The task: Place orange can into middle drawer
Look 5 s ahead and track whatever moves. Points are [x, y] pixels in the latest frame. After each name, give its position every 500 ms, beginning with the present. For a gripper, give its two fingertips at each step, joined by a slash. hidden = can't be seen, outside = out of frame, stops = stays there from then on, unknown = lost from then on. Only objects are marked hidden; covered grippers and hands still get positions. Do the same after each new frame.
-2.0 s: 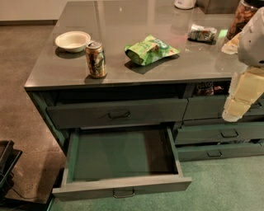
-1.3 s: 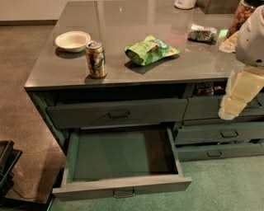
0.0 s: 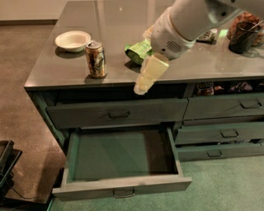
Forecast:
robot gripper: [139, 92]/[145, 35] [128, 87]/[135, 31] [123, 84]/[130, 28] [114, 76]/[119, 22] [101, 74]/[108, 21] [94, 73]/[100, 23] [87, 76]/[92, 33] [90, 78]/[94, 36] [90, 77]/[95, 39] [89, 73]/[94, 43] [88, 71]/[92, 45]

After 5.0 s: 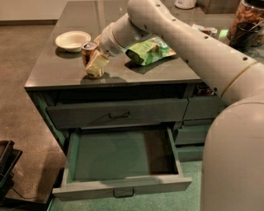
orange can: [92, 60] [92, 60] [99, 63] [104, 72] [115, 85] [115, 95] [115, 124] [113, 149] [113, 151] [115, 149] [117, 148]
robot gripper: [88, 71]/[92, 45] [88, 71]/[92, 46] [95, 73]/[99, 47] [98, 85]/[104, 54] [108, 98]/[115, 67] [108, 108]/[115, 77] [107, 136]/[115, 108] [106, 161]/[113, 134] [107, 164]/[113, 137] [110, 161]/[113, 137] [112, 158]/[113, 137]

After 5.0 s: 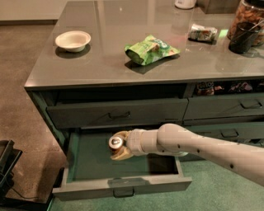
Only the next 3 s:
robot gripper: [112, 158]/[113, 137] [115, 157]/[116, 138] [118, 159]/[120, 141] [116, 160]/[119, 142] stops

